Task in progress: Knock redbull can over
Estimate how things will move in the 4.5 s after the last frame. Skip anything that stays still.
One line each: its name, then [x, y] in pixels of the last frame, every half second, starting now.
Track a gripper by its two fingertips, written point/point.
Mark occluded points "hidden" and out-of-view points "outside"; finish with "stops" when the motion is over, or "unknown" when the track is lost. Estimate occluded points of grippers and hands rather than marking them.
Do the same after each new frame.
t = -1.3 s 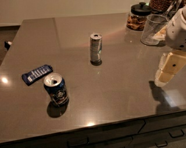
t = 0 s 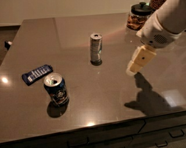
slim silver and blue Red Bull can: [96, 48] [96, 48] [96, 48] [96, 48] [96, 48] [99, 47] [102, 45] [105, 45] [106, 47] [107, 48]
robot gripper: [130, 73]/[137, 34] [116, 69]/[128, 35] [102, 64]/[119, 35] [93, 60]/[108, 36] [83, 55]/[97, 36] [87, 49]/[98, 35] [91, 43]/[99, 33] [95, 41]/[100, 34] [95, 45]/[99, 38] [95, 49]/[98, 42]

